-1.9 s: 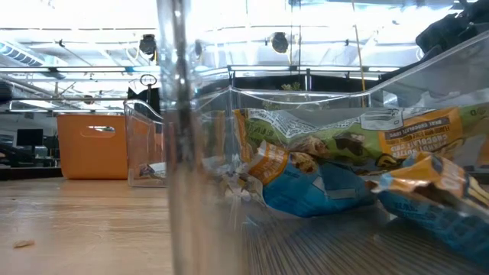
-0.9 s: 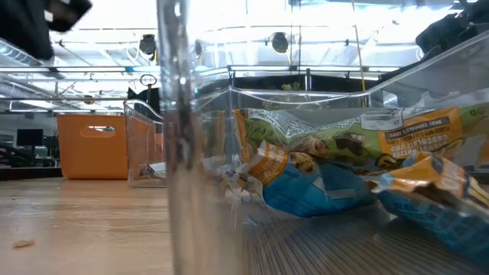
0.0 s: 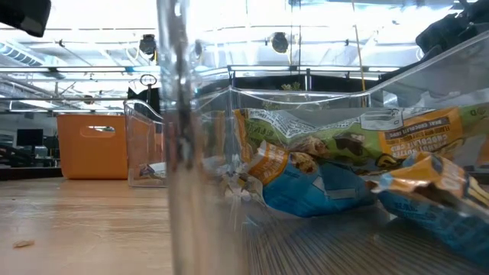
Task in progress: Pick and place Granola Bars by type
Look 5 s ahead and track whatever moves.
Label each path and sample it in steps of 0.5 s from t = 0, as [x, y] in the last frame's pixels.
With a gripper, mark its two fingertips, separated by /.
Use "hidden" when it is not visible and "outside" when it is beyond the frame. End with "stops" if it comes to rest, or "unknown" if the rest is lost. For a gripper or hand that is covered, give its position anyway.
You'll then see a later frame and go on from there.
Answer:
robot's left gripper: outside outside outside [1, 140]/[8, 137] outside/[10, 138] outside outside outside outside outside outside

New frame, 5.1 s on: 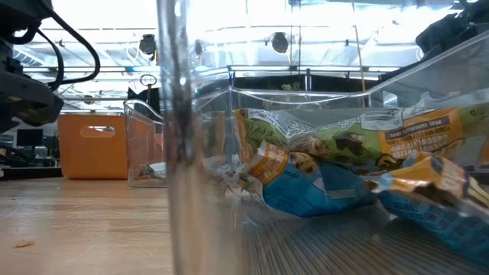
green granola bar: [1, 173] [21, 160] [44, 101] [89, 53] [112, 71] [130, 62] [146, 47] [161, 59] [176, 71] [182, 78] [183, 80]
robot's left gripper: outside [15, 171]/[15, 171] [87, 98]/[87, 97] [119, 39]/[119, 39] [132, 54]/[132, 54] [152, 57]/[152, 57] [159, 27]/[159, 26] [169, 14]/[168, 13] [202, 48]/[201, 47] [211, 62]/[211, 61] [214, 62]/[210, 54]

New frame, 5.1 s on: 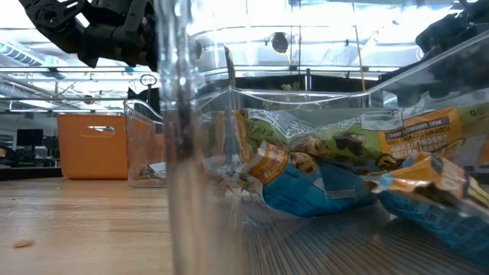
green granola bar: [183, 80] [159, 173] stops
robot's left gripper: [214, 63]/[209, 53] [216, 67]/[208, 48] [204, 70]/[213, 66] [177, 127]/[187, 123] [176, 151]/[187, 149] [166, 156]/[179, 156] [175, 156]/[189, 156] [172, 157]/[186, 159] [170, 170]/[183, 172] stops

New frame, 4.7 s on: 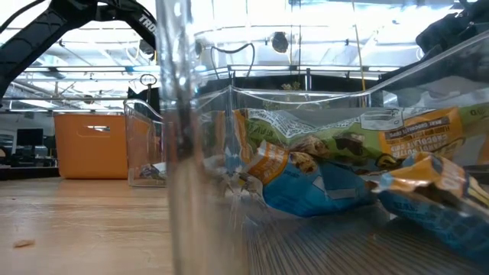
brown and white granola bar: hidden hidden hidden hidden hidden [141, 47] [115, 91] hidden hidden hidden hidden
robot's left gripper: [168, 168]/[181, 172] [170, 169]/[179, 171] [174, 164]/[174, 164] [190, 107]/[190, 107] [178, 31]/[178, 31] [145, 46]/[146, 45] [119, 97]/[119, 97] [105, 116]/[106, 116] [105, 117]/[108, 116] [101, 118]/[113, 114] [105, 118]/[119, 111]

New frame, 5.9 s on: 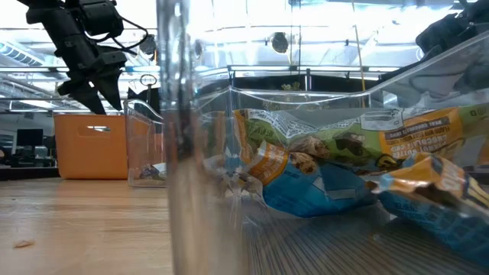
robot's left gripper: [107, 117]/[120, 110] [123, 110]/[134, 101] [148, 92]/[154, 80] [161, 74]/[160, 62] [162, 83]/[152, 66] [184, 88]/[183, 73] [196, 141]/[203, 141] [179, 154]/[188, 158] [177, 171]/[186, 175] [175, 173]/[184, 177] [177, 175]/[179, 176]

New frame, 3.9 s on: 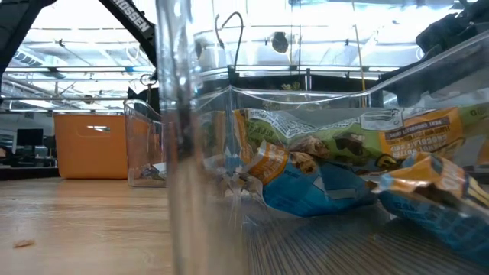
red and tan granola bar: hidden hidden hidden hidden hidden hidden [203, 63] [176, 40] [154, 33] [143, 50] [141, 63]
robot's left gripper: [177, 166]/[187, 170] [176, 172]/[186, 177] [176, 174]/[179, 176] [180, 161]/[181, 162] [188, 140]/[188, 140] [196, 99]/[197, 99] [188, 80]/[188, 81] [166, 57]/[167, 57] [152, 42]/[151, 42] [144, 60]/[145, 60] [130, 76]/[131, 77]

